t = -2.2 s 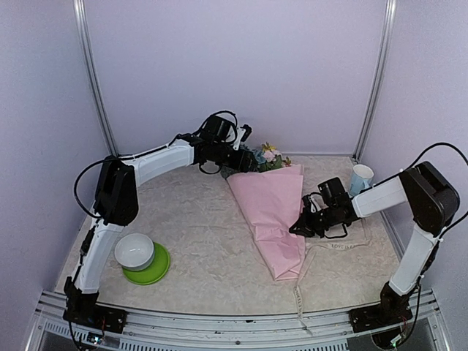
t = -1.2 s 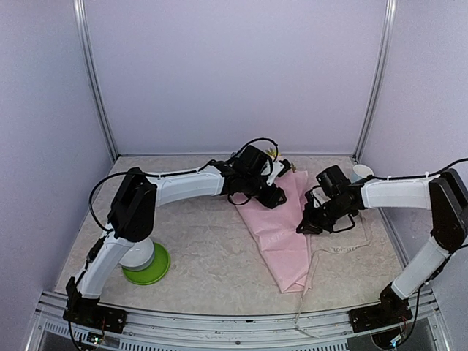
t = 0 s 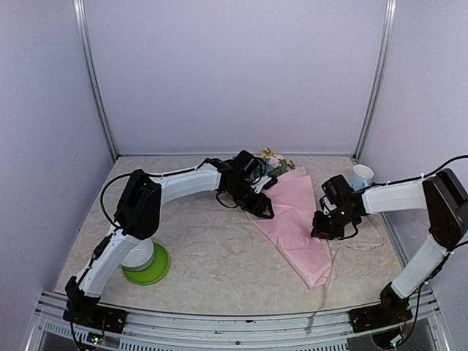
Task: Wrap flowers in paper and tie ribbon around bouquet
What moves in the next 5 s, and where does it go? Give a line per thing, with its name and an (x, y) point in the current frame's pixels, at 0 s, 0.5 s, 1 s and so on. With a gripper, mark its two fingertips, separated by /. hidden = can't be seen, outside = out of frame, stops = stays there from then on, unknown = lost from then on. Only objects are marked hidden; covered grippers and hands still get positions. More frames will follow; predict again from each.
flower bouquet in pink paper: (288, 214) (287, 214) (286, 213) (285, 212) (281, 210) (278, 209) (275, 205) (275, 205) (273, 204) stops
cream printed ribbon: (341, 262) (341, 262) (341, 262) (340, 262) (337, 264) (337, 264) (337, 264) (337, 264) (329, 264) (311, 265) (275, 252)
robot's left gripper: (263, 214)/(273, 218) (263, 215)/(273, 219) (263, 215)/(273, 219) (263, 215)/(272, 219) (260, 212)/(269, 216) (316, 246)/(329, 262) (312, 290)/(330, 309) (309, 295)/(321, 306) (296, 307)/(296, 307) (249, 294)/(249, 294) (206, 245)/(206, 245)
robot's right gripper: (312, 234)/(317, 235) (310, 227)/(329, 230) (312, 237)/(322, 238) (303, 237)/(310, 240) (303, 239)/(303, 239) (304, 237)/(304, 237) (302, 234)/(302, 234) (301, 235)/(301, 235) (300, 235)/(300, 235) (293, 222)/(293, 222) (294, 225)/(294, 225)

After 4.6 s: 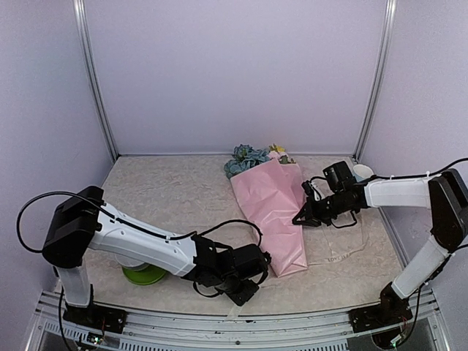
flower bouquet in pink paper: (270, 203) (270, 205) (268, 209) (267, 211) (266, 211) (266, 211) (267, 211) (268, 211) (268, 211) (268, 211) (264, 211)
cream printed ribbon: (308, 265) (269, 250) (224, 209) (234, 187) (245, 213) (254, 234) (261, 240) (267, 240) (269, 239) (301, 202) (279, 217)
robot's left gripper: (245, 291)/(245, 291) (202, 240)/(202, 240) (190, 164)/(190, 164) (218, 110)/(218, 110) (206, 82)/(206, 82) (267, 220)/(268, 220) (277, 226)/(277, 226) stops
robot's right gripper: (293, 222)/(293, 222) (294, 228)/(294, 228) (288, 241)/(288, 241) (285, 244)/(285, 244) (282, 244)/(282, 244) (282, 245)/(282, 245) (282, 243)/(288, 245) (313, 227)/(327, 230) (326, 231)/(326, 231) (338, 147)/(338, 147) (278, 208)/(278, 208)

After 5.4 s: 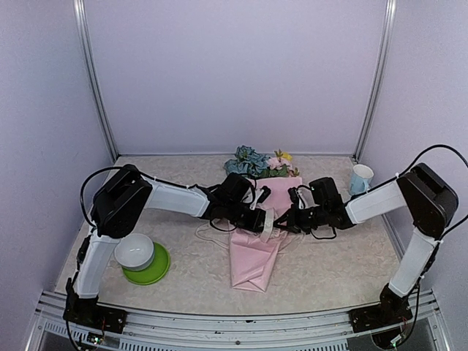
cream printed ribbon: (260, 231) (264, 235) (270, 244) (266, 238) (263, 234) (263, 236) (262, 238) (262, 232) (262, 232) (268, 224) (265, 223)
robot's left gripper: (269, 228)/(269, 228) (261, 219)/(261, 219) (321, 207)/(321, 208) (272, 194)/(272, 194) (264, 188)/(264, 188) (284, 182)/(284, 182) (278, 205)/(278, 205) (245, 173)/(264, 181) (241, 215)/(251, 221) (252, 233)/(258, 237) (256, 235)/(262, 239)
robot's right gripper: (274, 224)/(275, 224) (275, 227)/(275, 227) (275, 227)/(275, 227) (275, 227)/(275, 227) (275, 227)/(275, 227) (273, 227)/(275, 227) (273, 225)/(277, 227) (275, 225)/(276, 225) (277, 226)/(277, 226) (281, 180)/(281, 180) (258, 151)/(259, 151)

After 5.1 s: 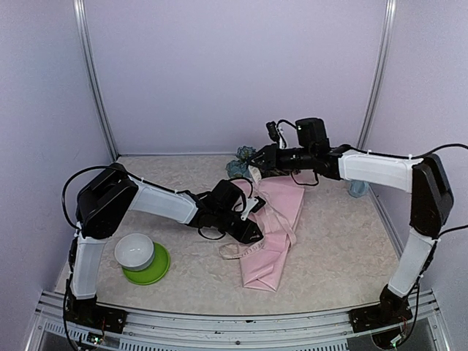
cream printed ribbon: (265, 223) (266, 231) (266, 231) (266, 231) (263, 232) (261, 233) (260, 234) (257, 234) (249, 227) (245, 228) (241, 223)
robot's left gripper: (256, 235)/(262, 239) (256, 235)/(262, 239) (256, 235)/(262, 239) (256, 236)/(262, 239) (256, 236)/(262, 239) (254, 235)/(261, 241) (255, 244)/(261, 250) (250, 248)/(250, 248) (245, 205)/(245, 205) (266, 182)/(266, 182) (269, 182)/(269, 182)
robot's right gripper: (249, 160)/(254, 163) (265, 185)/(281, 187) (277, 213)/(289, 210) (283, 220)/(283, 220) (265, 221)/(265, 221) (265, 230)/(265, 230) stops

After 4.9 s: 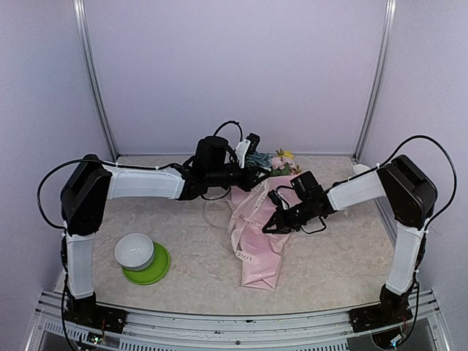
cream printed ribbon: (242, 222) (238, 225) (237, 220) (237, 221) (242, 220) (248, 218) (249, 216) (241, 214) (235, 212) (235, 217) (237, 221)
robot's left gripper: (268, 174)/(268, 174) (256, 193)/(267, 197) (216, 169)/(240, 178) (228, 231)/(238, 237) (236, 236)/(236, 236) (288, 189)/(288, 189) (272, 170)/(277, 171) (244, 184)/(266, 191) (215, 154)/(237, 162) (249, 204)/(253, 224) (256, 218)/(258, 235)

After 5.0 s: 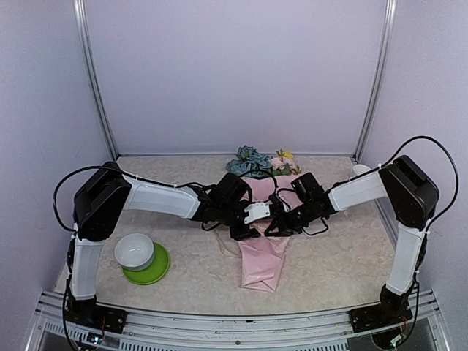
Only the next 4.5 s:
cream printed ribbon: (238, 222) (237, 223) (235, 225) (234, 230) (237, 232) (239, 233) (242, 234) (244, 235) (243, 234) (244, 230)
robot's left gripper: (256, 218)/(258, 235) (255, 212)/(258, 226) (259, 220)/(259, 222) (258, 235)/(258, 235) (261, 239)/(261, 239) (256, 229)/(256, 229) (254, 234)/(254, 234) (256, 234)/(256, 234) (256, 226)/(256, 226) (257, 215)/(257, 215)
robot's right gripper: (266, 235)/(266, 235) (266, 235)/(266, 235) (267, 234)/(267, 234) (267, 228)/(267, 228) (268, 228)/(268, 228) (265, 222)/(270, 222) (265, 207)/(272, 207) (249, 205)/(252, 205) (257, 244)/(257, 244) (268, 229)/(269, 229)

